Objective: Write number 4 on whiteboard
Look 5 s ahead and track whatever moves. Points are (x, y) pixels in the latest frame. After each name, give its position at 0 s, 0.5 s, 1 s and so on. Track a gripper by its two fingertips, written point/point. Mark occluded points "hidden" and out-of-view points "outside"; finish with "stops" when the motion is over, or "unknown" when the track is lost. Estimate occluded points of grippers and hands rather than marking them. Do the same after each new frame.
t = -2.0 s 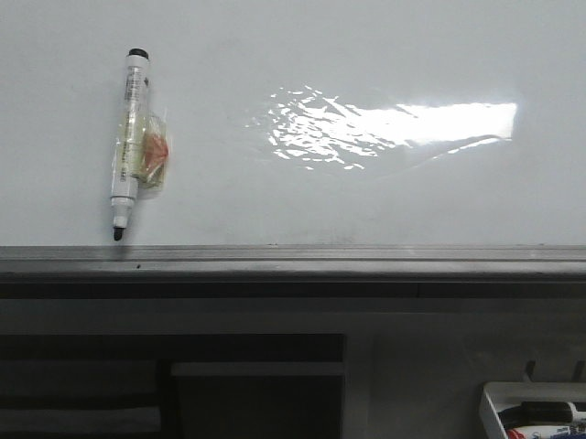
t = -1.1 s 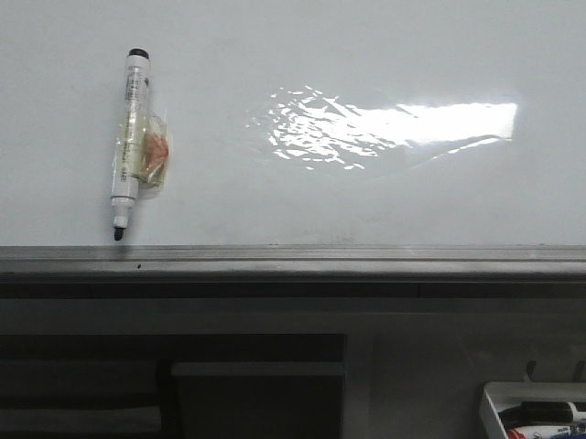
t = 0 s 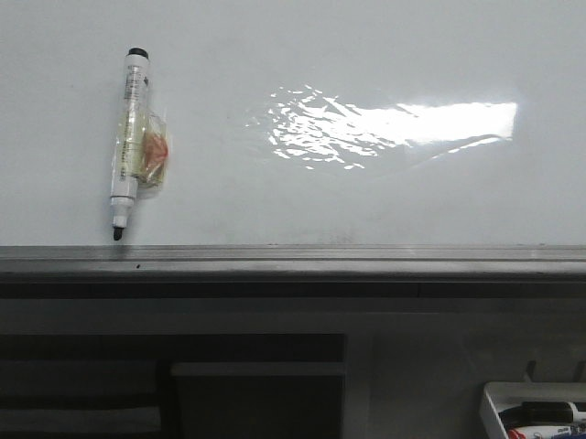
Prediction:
white marker with taped red magnet: (135, 145) (135, 145) (135, 145) (135, 145) (135, 145) (138, 145) (153, 143) (184, 157) (206, 152) (210, 133) (212, 133)
left gripper: outside outside outside outside (134, 171)/(114, 167) (162, 176)/(137, 166) (175, 190)/(154, 181) (183, 219)/(172, 213) (192, 227)/(184, 217) (187, 215)/(184, 199) (185, 217)/(183, 199)
right gripper: outside outside outside outside outside outside outside outside (309, 35)/(368, 33) (212, 42)/(290, 34) (193, 71)/(246, 64)

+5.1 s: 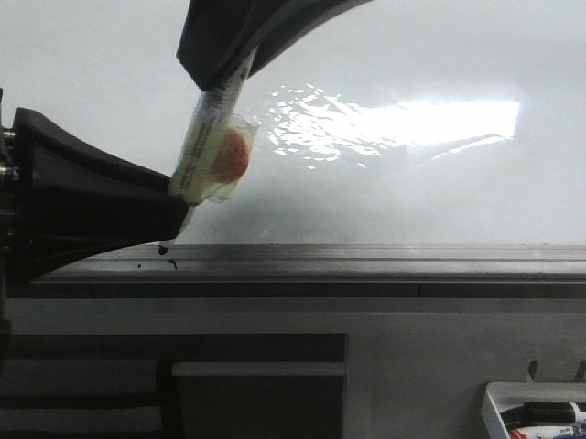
white marker with taped red magnet: (212, 134) (228, 90) (244, 45) (260, 0) (276, 41) (292, 81) (309, 122) (257, 101) (234, 99) (234, 99) (123, 106)
left gripper: (185, 218)/(183, 199) outside outside outside outside outside outside (173, 138)/(126, 93) (240, 206)/(209, 168) (236, 196)/(211, 170) (145, 178)/(115, 161)
right gripper: (194, 78)/(240, 71) outside outside outside outside outside (296, 67)/(331, 69) (242, 36)/(284, 40) (221, 21)/(266, 23) (221, 21)/(266, 23) outside

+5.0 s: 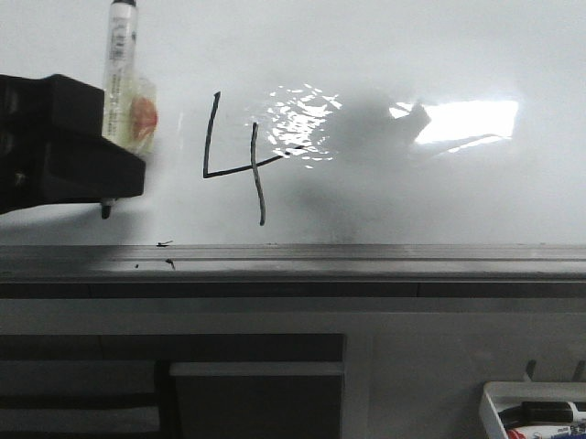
white marker with taped red magnet: (123, 106) (113, 119) (103, 132) stops
left gripper: (145, 178)/(115, 161) (146, 173)/(115, 122) (148, 167)/(115, 84) (90, 118)/(37, 126) outside outside outside outside outside outside outside

